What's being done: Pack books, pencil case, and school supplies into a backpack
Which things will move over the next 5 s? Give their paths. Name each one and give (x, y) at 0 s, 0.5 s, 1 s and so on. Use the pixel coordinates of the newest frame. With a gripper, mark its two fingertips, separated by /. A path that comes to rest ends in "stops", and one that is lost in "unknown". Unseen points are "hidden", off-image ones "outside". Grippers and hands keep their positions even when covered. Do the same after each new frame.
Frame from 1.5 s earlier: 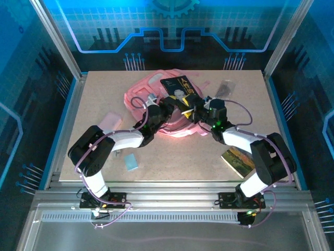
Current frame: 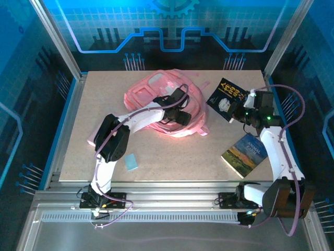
black book with portrait: (229, 100) (228, 99) (228, 98) (205, 98) (184, 99) hidden hidden hidden hidden hidden hidden
Animal Farm book: (246, 155) (246, 155) (246, 155) (246, 155) (246, 155) (246, 155) (246, 155) (244, 153) (236, 148) (229, 142) (226, 139)
robot's left gripper: (173, 111)/(185, 117) (177, 117)/(177, 117) (173, 103)/(174, 103) (173, 86)/(173, 86) (175, 86)/(176, 86) (172, 89)/(172, 89) (166, 88)/(173, 88) (192, 110)/(202, 112) (204, 132)/(215, 133) (206, 133)/(216, 135) (205, 135)/(214, 137)
robot's right gripper: (232, 107)/(234, 108) (231, 110)/(233, 111) (232, 105)/(234, 107) (210, 106)/(212, 107) (176, 99)/(177, 100) (175, 96)/(181, 104) (221, 100)/(231, 108) (253, 132)/(267, 147) (246, 150)/(258, 166) (236, 146)/(248, 157) (227, 135)/(234, 141)

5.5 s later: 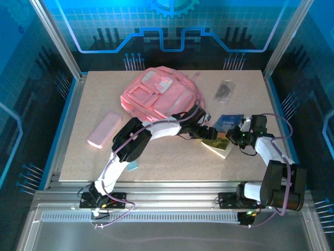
Animal Farm book: (224, 136) (217, 132) (211, 136) (210, 136) (211, 134) (212, 117) (202, 97) (195, 89) (203, 92) (222, 97) (235, 101)
robot's left gripper: (205, 134)/(216, 135) (199, 127)/(210, 123) (200, 127)/(209, 121) (201, 127)/(207, 123) (203, 128)/(203, 128) (208, 113)/(208, 112) (190, 90)/(191, 89) (185, 89)/(185, 88) (181, 93)/(185, 87) (179, 93)/(186, 92) (173, 105)/(182, 108)
robot's right gripper: (228, 134)/(228, 134) (219, 122)/(219, 122) (215, 136)/(215, 136) (216, 140)/(217, 140) (213, 133)/(219, 138) (223, 112)/(235, 123) (209, 107)/(215, 121) (197, 96)/(199, 110) (201, 97)/(201, 98) (233, 102)/(234, 103) (240, 109)/(240, 110)

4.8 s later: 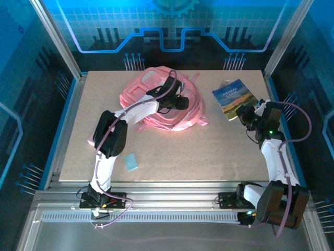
pink backpack: (162, 98) (162, 98) (162, 100) (163, 103) (164, 104) (166, 104) (168, 104) (169, 105) (170, 105) (172, 104) (174, 103)
Animal Farm book: (235, 100) (235, 102) (234, 105) (226, 105) hidden hidden hidden hidden hidden hidden hidden
robot's left gripper: (177, 100)/(186, 101) (172, 107)/(183, 111) (172, 111)/(180, 116) (175, 112)/(175, 112) (172, 92)/(172, 92) (176, 90)/(177, 90) (178, 91)/(179, 91) (161, 109)/(173, 104) (142, 129)/(151, 121) (149, 122)/(149, 121) (155, 119)/(155, 119)
robot's right gripper: (239, 107)/(240, 108) (240, 109)/(240, 110) (238, 111)/(239, 112) (233, 112)/(233, 113) (209, 109)/(210, 110) (174, 100)/(175, 101) (198, 94)/(207, 101) (200, 116)/(213, 118) (178, 130)/(190, 129) (165, 137)/(174, 134) (160, 139)/(166, 137)

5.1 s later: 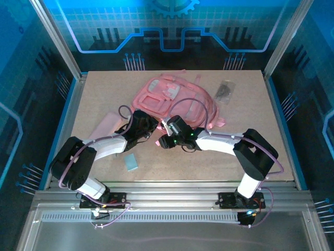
pink backpack: (174, 103) (174, 103) (173, 103) (171, 104) (174, 105) (176, 105) (177, 105) (175, 106) (169, 107) (165, 107) (161, 106)
robot's left gripper: (156, 119)/(156, 119) (156, 118)/(157, 118) (156, 118)/(156, 118) (154, 118)/(154, 118) (147, 113)/(148, 112) (146, 117)/(156, 107) (169, 123)/(172, 119) (165, 121)/(167, 120) (154, 119)/(155, 117) (129, 115)/(139, 104) (137, 131)/(146, 120)
robot's right gripper: (161, 137)/(168, 134) (162, 130)/(168, 127) (167, 128)/(167, 127) (187, 132)/(187, 132) (194, 134)/(194, 134) (179, 132)/(179, 132) (178, 135)/(178, 135) (186, 134)/(187, 134) (200, 131)/(200, 131) (174, 139)/(174, 139) (155, 134)/(155, 134)

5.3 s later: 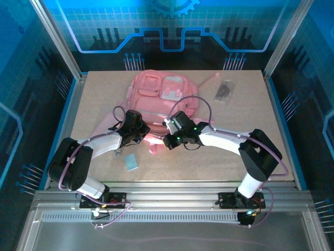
pink backpack: (162, 106) (162, 107) (157, 105) (162, 112) (165, 117) (165, 116) (172, 108) (171, 107) (169, 107) stops
robot's left gripper: (146, 127)/(146, 127) (142, 124)/(142, 124) (143, 124)/(143, 123) (151, 134)/(151, 134) (146, 139)/(146, 139) (140, 133)/(140, 133) (134, 105)/(145, 103) (146, 106)/(160, 106) (172, 121)/(182, 124) (173, 122)/(179, 124) (175, 123)/(175, 123)
robot's right gripper: (165, 139)/(165, 139) (195, 126)/(195, 125) (198, 107)/(198, 107) (194, 99)/(204, 100) (185, 108)/(193, 109) (178, 126)/(186, 128) (192, 119)/(203, 120) (200, 118)/(209, 123) (195, 124)/(196, 124) (191, 125)/(191, 126) (192, 124)/(192, 125)

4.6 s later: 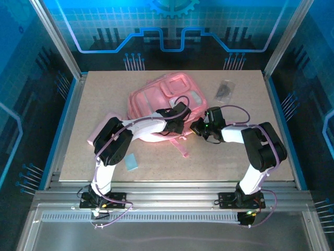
pink backpack: (166, 107) (166, 107) (163, 112) (160, 112) (163, 110) (167, 107) (171, 104) (172, 104) (173, 106) (175, 105) (176, 103)
robot's left gripper: (172, 122)/(178, 124) (175, 123)/(175, 123) (174, 124)/(174, 124) (173, 125)/(173, 126) (174, 124)/(174, 124) (172, 125)/(172, 125) (167, 126)/(167, 126) (174, 118)/(174, 118) (182, 117)/(182, 117) (175, 118)/(175, 118) (174, 118)/(181, 122)
robot's right gripper: (191, 125)/(191, 126) (193, 124)/(193, 125) (196, 123)/(196, 124) (206, 111)/(210, 117) (193, 104)/(195, 109) (195, 105)/(195, 105) (206, 100)/(206, 100) (206, 84)/(211, 91) (193, 107)/(197, 116) (193, 112)/(193, 112) (191, 108)/(191, 109)

